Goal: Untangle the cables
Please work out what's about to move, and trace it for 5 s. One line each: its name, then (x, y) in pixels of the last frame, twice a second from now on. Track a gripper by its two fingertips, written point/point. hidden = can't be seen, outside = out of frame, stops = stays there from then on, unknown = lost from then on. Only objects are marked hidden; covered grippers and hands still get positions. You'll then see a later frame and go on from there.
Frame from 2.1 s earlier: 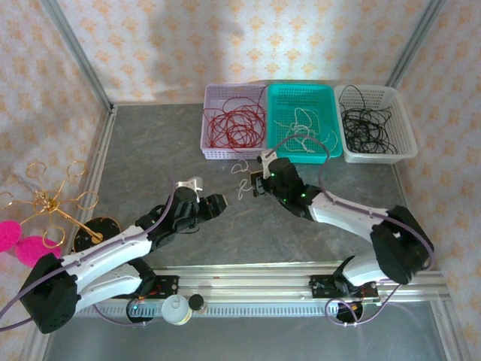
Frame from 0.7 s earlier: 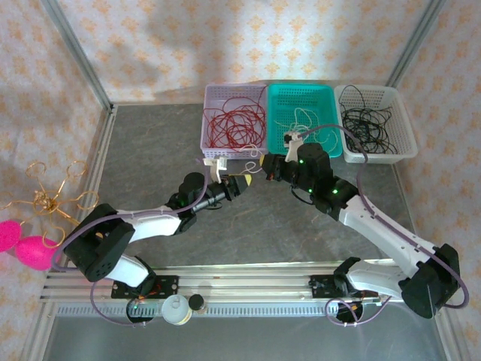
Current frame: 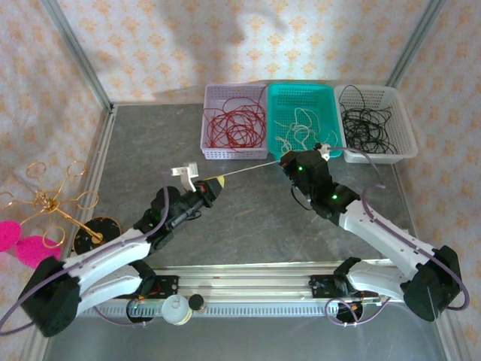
white cable: (274, 153) (251, 170) (229, 174) (227, 171) (229, 170) (230, 166) (229, 165) (232, 162) (236, 155) (236, 151) (238, 148)
robot's left gripper: (222, 177)/(222, 177) (213, 169)/(213, 169) (210, 154)/(210, 154) (213, 147)/(213, 147) (212, 144)/(212, 144) (212, 135)/(212, 135) (216, 132)/(216, 132) (216, 127)/(216, 127) (221, 121)/(221, 121) (224, 111)/(224, 111) (227, 112)/(227, 112)
robot's right gripper: (286, 155)/(287, 155) (275, 155)/(277, 156) (286, 139)/(293, 144) (263, 170)/(268, 168) (252, 184)/(256, 179) (252, 184)/(256, 180) (249, 178)/(252, 178) (242, 181)/(246, 181) (258, 173)/(267, 162) (254, 179)/(262, 165) (250, 168)/(256, 150)

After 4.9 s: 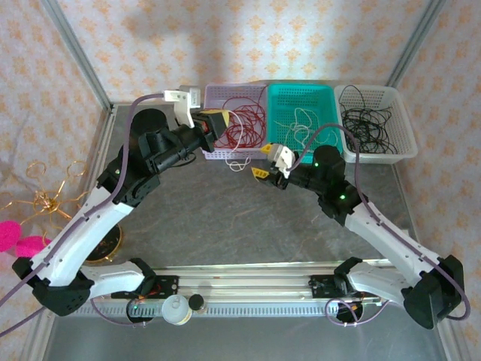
white cable: (237, 148) (241, 147) (234, 138) (240, 133) (238, 126) (238, 126) (242, 135) (251, 133) (271, 133) (306, 127) (302, 134)
robot's left gripper: (226, 112)/(226, 112) (229, 105)/(229, 105) (229, 87)/(229, 87) (225, 72)/(225, 72) (218, 69)/(218, 69) (218, 60)/(218, 60) (239, 74)/(239, 74) (249, 88)/(249, 88) (229, 98)/(250, 99) (213, 143)/(230, 143) (206, 158)/(223, 155)
robot's right gripper: (253, 168)/(260, 151) (238, 167)/(239, 159) (224, 164)/(226, 162) (237, 168)/(237, 168) (238, 173)/(238, 173) (262, 183)/(268, 180) (254, 151)/(266, 139) (232, 136)/(240, 126) (272, 98)/(273, 98) (308, 93)/(310, 93) (304, 109)/(317, 111)

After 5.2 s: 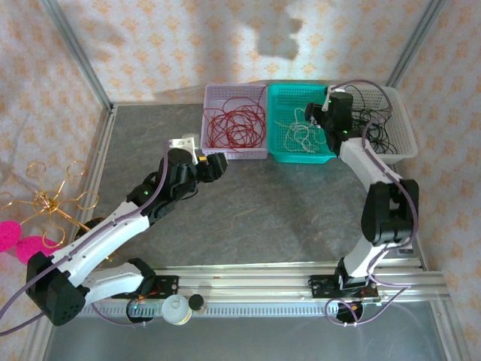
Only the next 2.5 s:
robot's left gripper: (205, 158)/(222, 155) (188, 163)/(206, 160) (183, 173)/(204, 169) (163, 171)/(188, 164) (132, 175)/(159, 167) (131, 173)/(158, 166)
robot's right gripper: (311, 107)/(324, 110) (333, 150)/(349, 155) (338, 181)/(359, 188) (328, 164)/(353, 171) stops

